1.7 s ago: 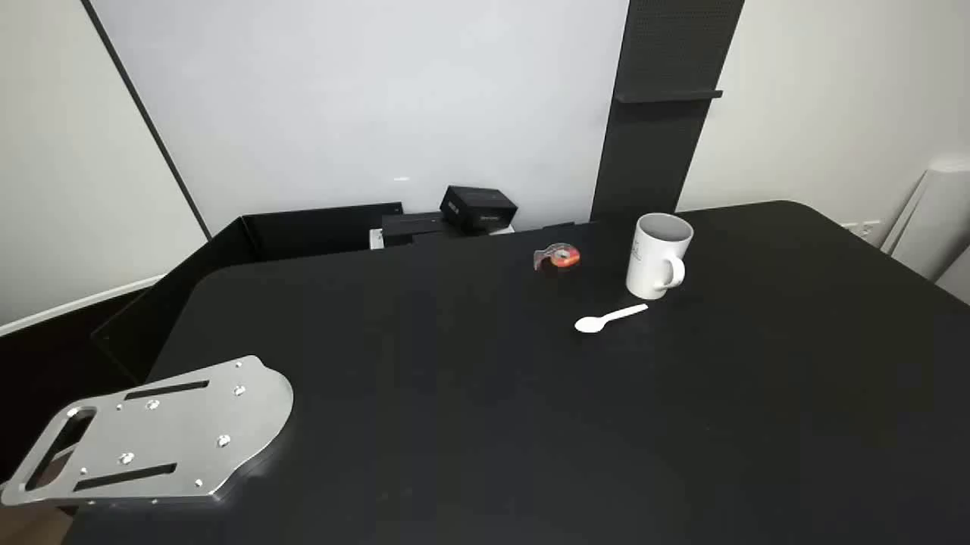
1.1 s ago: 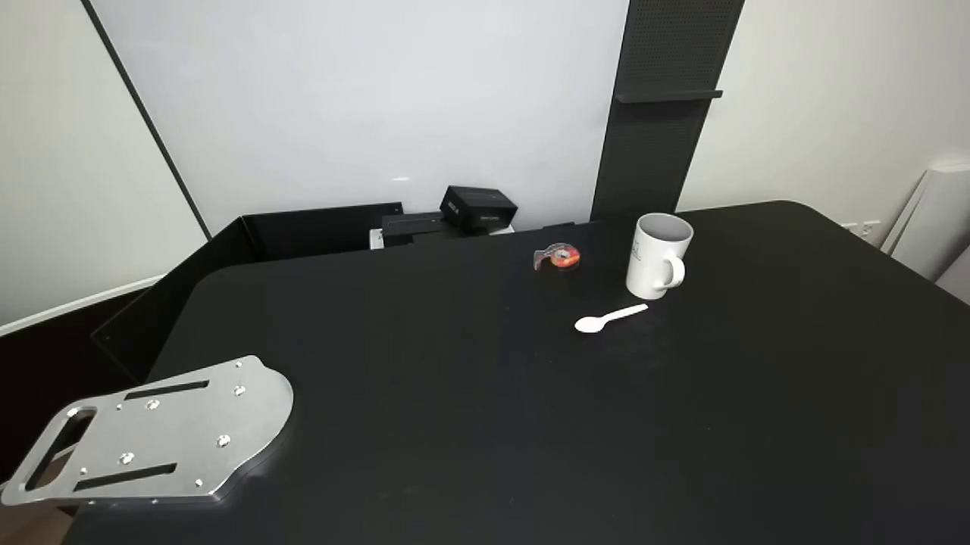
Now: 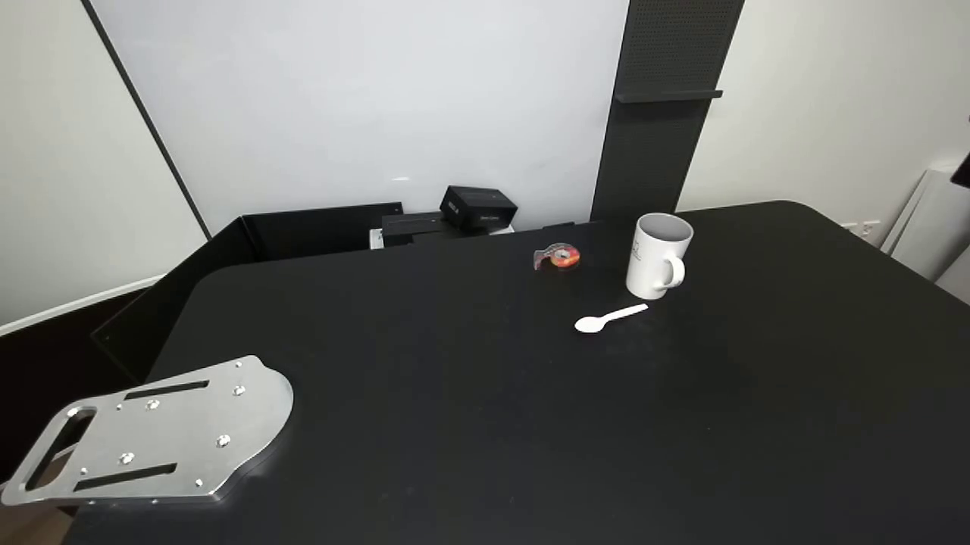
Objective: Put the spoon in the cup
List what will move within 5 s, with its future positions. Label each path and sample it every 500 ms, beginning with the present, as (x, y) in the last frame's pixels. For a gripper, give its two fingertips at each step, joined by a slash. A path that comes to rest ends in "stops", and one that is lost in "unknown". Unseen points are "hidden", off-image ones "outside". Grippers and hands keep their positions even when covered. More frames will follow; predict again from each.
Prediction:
gripper: outside/(968, 180) (919, 151)/(860, 165) (834, 117)/(799, 144) (770, 100)/(768, 136) (729, 96)/(760, 135) (727, 99)/(760, 138) (727, 99)/(760, 138) (724, 104)/(758, 144) (684, 118)/(719, 154) (648, 131)/(689, 165) (634, 153)/(674, 185)

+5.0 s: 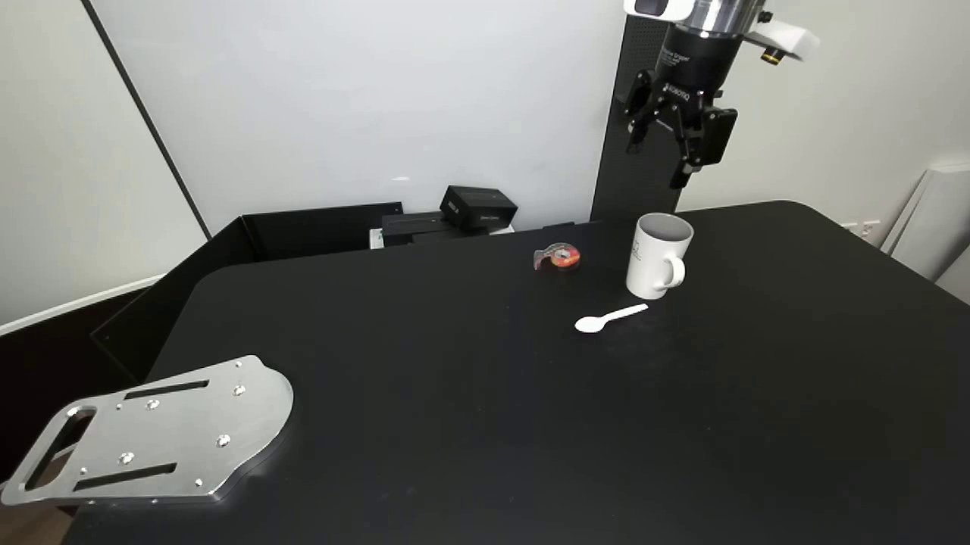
gripper: (634, 153)/(674, 185) (623, 192)/(663, 223) (615, 216)/(656, 246) (607, 228)/(648, 259) (604, 245)/(644, 279) (612, 251)/(653, 285) (609, 255)/(651, 289) (603, 274)/(647, 308) (610, 278)/(652, 311) (607, 278)/(648, 311) (601, 288)/(641, 321)

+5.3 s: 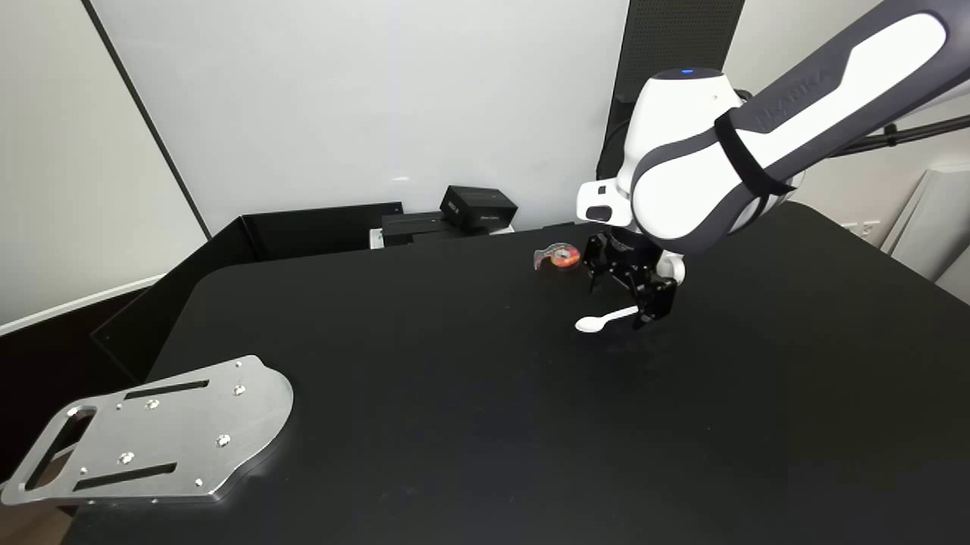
white plastic spoon: (608, 319) (608, 319) (608, 319) (608, 320) (611, 320) (612, 316) (607, 307) (591, 299) (579, 277) (583, 251) (587, 225)
gripper: (597, 291)/(636, 324) (594, 296)/(633, 329) (592, 301)/(631, 333) (598, 311)/(623, 332) (608, 319)/(614, 324) (610, 314)/(615, 319) (606, 306)/(612, 311) (586, 301)/(591, 306) (576, 276)/(580, 281) (573, 249)/(577, 254) (576, 220)/(580, 225)

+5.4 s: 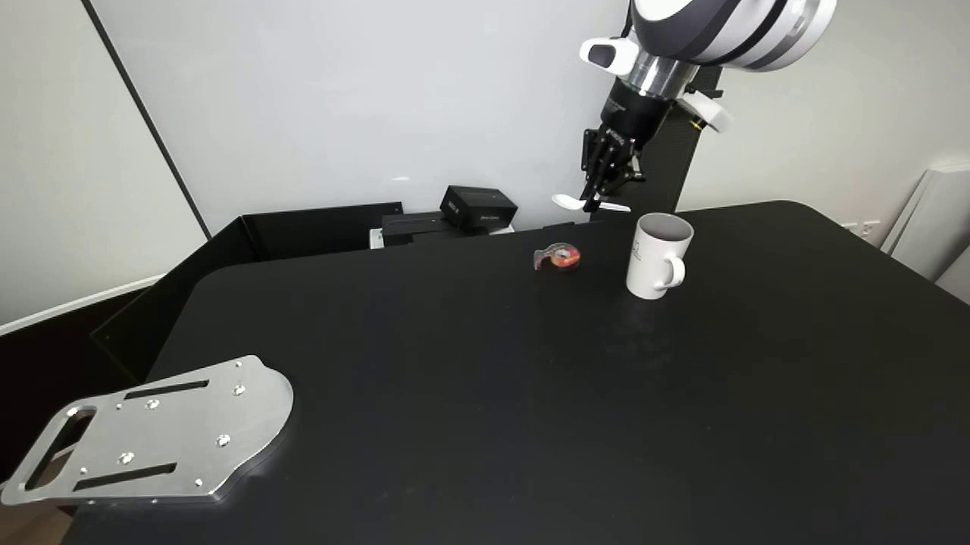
white plastic spoon: (590, 204) (601, 193) (606, 192) (614, 194) (624, 195) (632, 198) (649, 209) (665, 218) (668, 259) stops
gripper: (585, 205)/(589, 210) (599, 194)/(602, 199) (602, 193)/(604, 198) (611, 196)/(613, 201) (622, 197)/(624, 202) (628, 199)/(630, 204) (646, 209)/(649, 214) (665, 222)/(668, 227) (671, 225)/(683, 241) (667, 209)/(693, 242) (661, 181)/(693, 218)

